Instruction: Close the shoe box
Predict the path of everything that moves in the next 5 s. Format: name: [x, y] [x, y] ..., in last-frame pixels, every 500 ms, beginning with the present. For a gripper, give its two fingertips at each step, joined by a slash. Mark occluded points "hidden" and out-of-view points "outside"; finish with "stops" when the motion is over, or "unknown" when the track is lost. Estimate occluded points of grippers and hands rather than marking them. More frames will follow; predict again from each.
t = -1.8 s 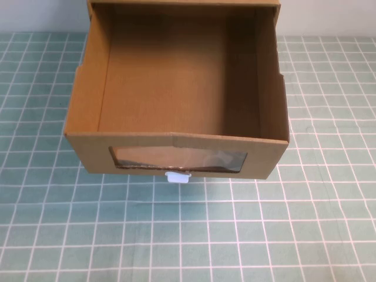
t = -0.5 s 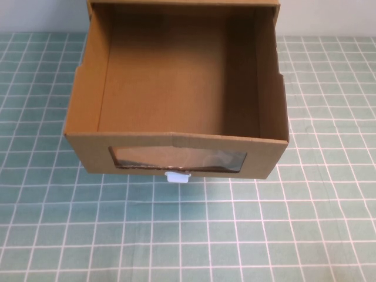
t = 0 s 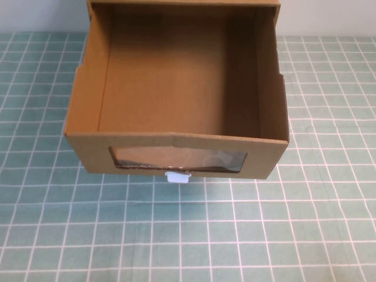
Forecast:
brown cardboard shoe box drawer: [178, 96] [178, 96] [178, 96] [178, 96] [178, 96] [178, 96] [178, 96] [178, 96] [178, 96] [179, 95] [176, 87]
right gripper: outside outside outside outside outside outside outside outside [257, 195]/[256, 186] [214, 171]/[212, 162] [171, 133]/[169, 124]

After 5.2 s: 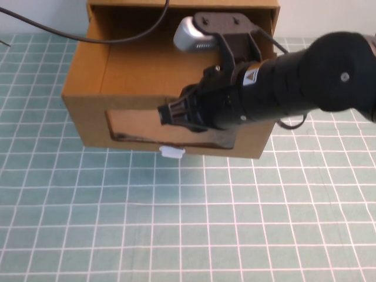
brown cardboard shoe box drawer: [173, 81] [177, 71] [181, 61] [183, 49] [183, 40] stops
right gripper: [163, 119]/[161, 109] [171, 88]/[170, 78] [179, 57]/[178, 47] [182, 31]/[181, 22] [182, 20]/[182, 12] [187, 22]/[187, 12] outside outside outside outside outside

